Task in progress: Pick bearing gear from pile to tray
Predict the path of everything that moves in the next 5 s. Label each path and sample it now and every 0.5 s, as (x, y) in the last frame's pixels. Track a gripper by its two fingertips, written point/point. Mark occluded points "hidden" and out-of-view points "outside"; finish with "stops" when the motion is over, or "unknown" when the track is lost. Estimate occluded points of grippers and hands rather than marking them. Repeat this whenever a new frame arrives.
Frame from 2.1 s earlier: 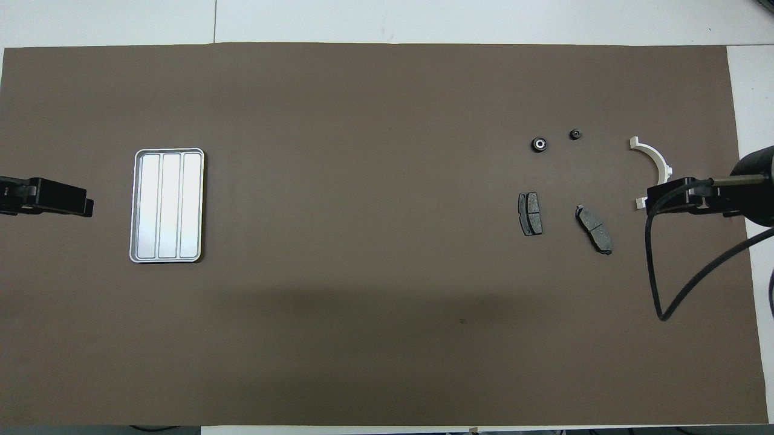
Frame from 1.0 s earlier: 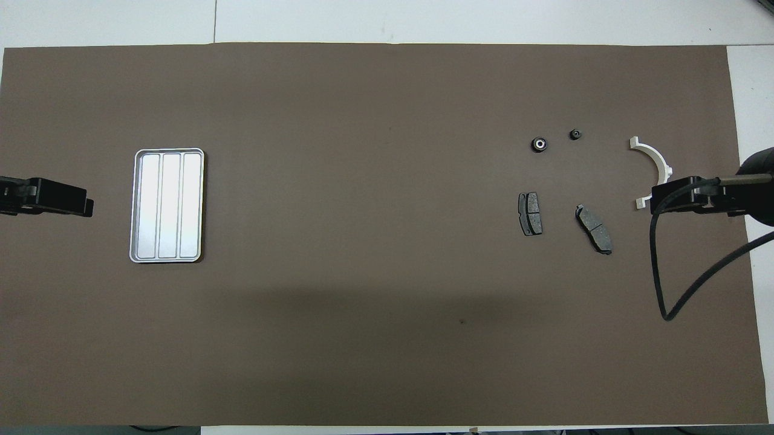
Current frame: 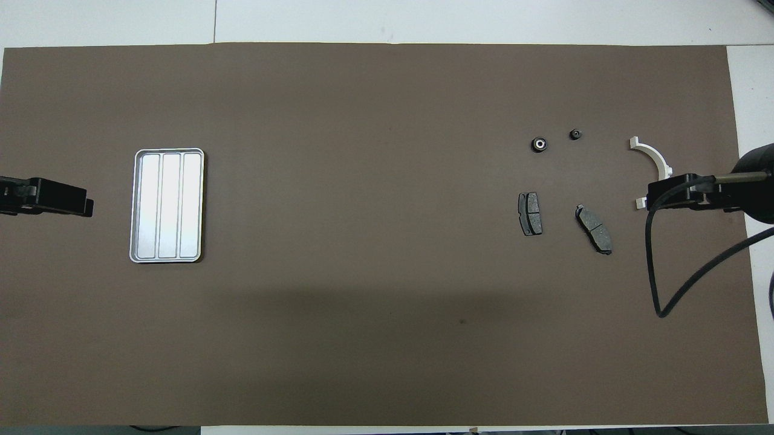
robot's right gripper: (723, 203)/(651, 202) (664, 174)/(603, 171) (602, 162)/(552, 155) (579, 156)/(535, 146) (561, 157)/(522, 144) (553, 157)/(517, 146) (553, 156)/(518, 145) (548, 148)/(522, 139) (544, 144)/(529, 140) (547, 147)/(532, 142) (564, 146)/(547, 143)

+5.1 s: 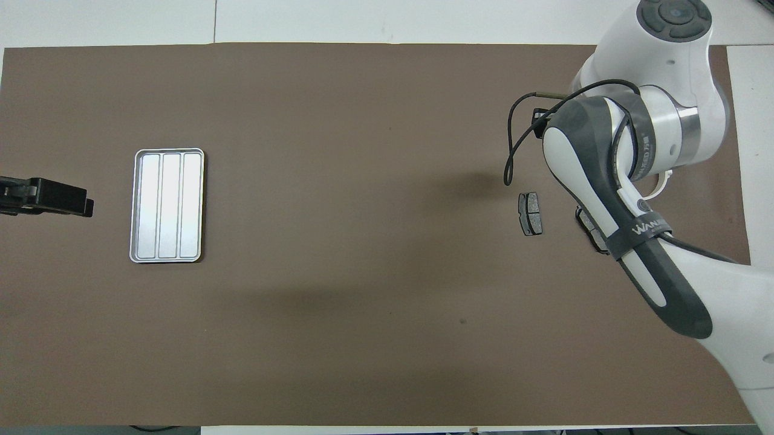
robot's right gripper: (564, 147)/(546, 144) (526, 169)/(505, 164) (428, 209)/(410, 199) (393, 226)/(377, 216) (385, 234)/(371, 225) (380, 235)/(367, 227) (379, 234)/(366, 226) (379, 234)/(366, 226) (391, 238)/(362, 219) (437, 188)/(398, 164) (550, 153)/(501, 141)

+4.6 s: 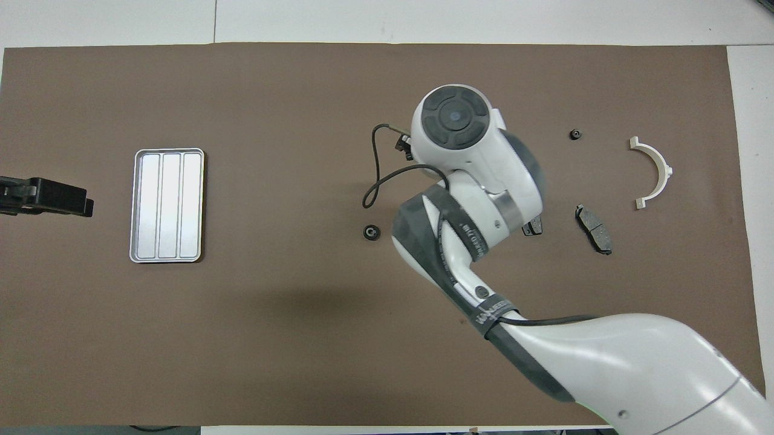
robot's left gripper: (87, 206)/(16, 205) (87, 206)/(16, 205) (82, 206)/(11, 206) (84, 204)/(12, 203) (204, 211)/(138, 213) (290, 234)/(233, 235) (349, 234)/(301, 236) (381, 224)/(336, 228) (386, 215)/(343, 219) (383, 224)/(341, 227) (389, 233)/(347, 235)
robot's right gripper: (460, 177)/(418, 155) (562, 150)/(513, 139) (629, 135)/(579, 133) (636, 143)/(590, 137) (606, 149)/(566, 136) (600, 150)/(561, 137) (598, 151)/(560, 136) (594, 151)/(560, 137) (594, 149)/(561, 135) (590, 145)/(564, 134) (583, 141)/(568, 134)

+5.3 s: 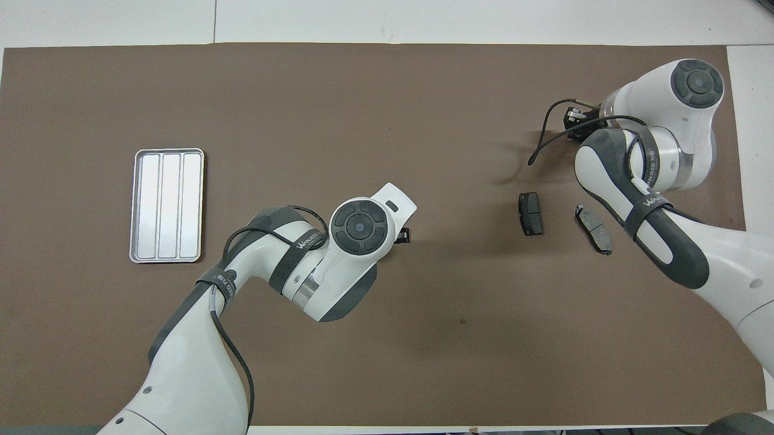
larger black bearing gear: hidden hidden hidden hidden (229, 166) (203, 178) (156, 199) (161, 216) (174, 221) stops
robot's left gripper: (392, 235)/(350, 237) (391, 237)/(351, 239) (379, 235)/(366, 236) (374, 221)/(361, 222) (294, 189)/(280, 189) (157, 177)/(142, 174) (138, 211)/(125, 208) (165, 227)/(153, 225) (175, 229)/(162, 226) (171, 230)/(159, 227) (175, 230)/(150, 225)
robot's right gripper: (580, 139)/(571, 134) (581, 139)/(571, 135) (582, 144)/(572, 140) (598, 145)/(586, 141) (594, 149)/(581, 145) (550, 155)/(537, 150) (460, 183)/(449, 177) (391, 210)/(380, 203) (366, 223)/(356, 216) (356, 227)/(346, 222) (359, 221)/(349, 216)

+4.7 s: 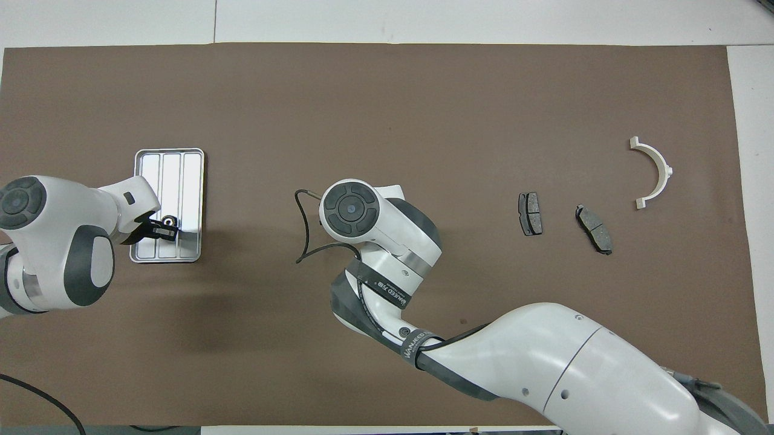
smaller black bearing gear: hidden hidden hidden (354, 217) (354, 217) (354, 217) hidden hidden hidden hidden (168, 151)
robot's left gripper: (170, 230)/(158, 227) (167, 221)/(126, 212) (179, 180)/(129, 177) (272, 178)/(227, 186) (337, 188)/(295, 200) (363, 193)/(322, 205) (369, 209)/(329, 219) (367, 215)/(327, 225) (358, 216)/(338, 221) (330, 199)/(320, 201) (161, 163)/(149, 162)
robot's right gripper: (359, 222)/(349, 217) (359, 221)/(349, 216) (377, 221)/(351, 204) (416, 186)/(380, 158) (488, 154)/(442, 138) (553, 134)/(503, 130) (569, 131)/(518, 129) (578, 129)/(528, 127) (591, 126)/(540, 125) (589, 126)/(538, 125) (599, 118)/(545, 120)

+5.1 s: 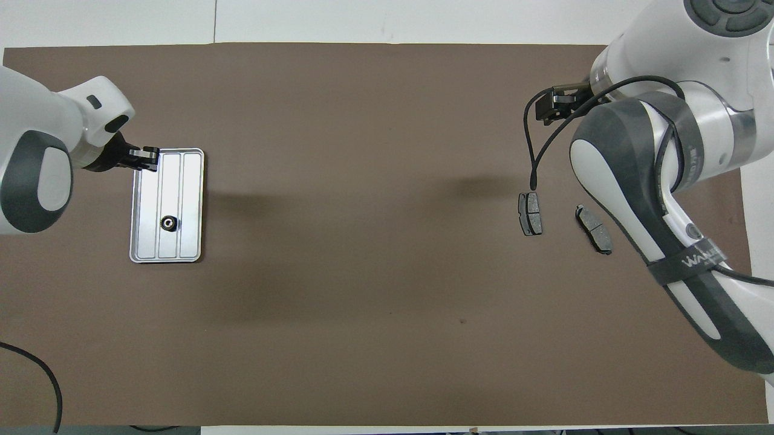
smaller black bearing gear: (150, 151) (147, 161) (150, 164) (161, 172) (165, 176) (168, 182) stops
robot's left gripper: (151, 164)/(139, 163) (148, 169)/(137, 168) (153, 171)/(142, 170) (163, 177)/(153, 176) (170, 183)/(160, 182) (178, 177)/(142, 173) (118, 132)/(61, 137) (82, 166)/(15, 177) (87, 194)/(17, 201) (93, 198)/(23, 203) (106, 199)/(39, 198)
robot's right gripper: (601, 118)/(547, 120) (632, 125)/(574, 129) (654, 157)/(592, 161) (663, 165)/(599, 169) (686, 170)/(619, 178) (685, 205)/(617, 205) (688, 201)/(621, 201) stops

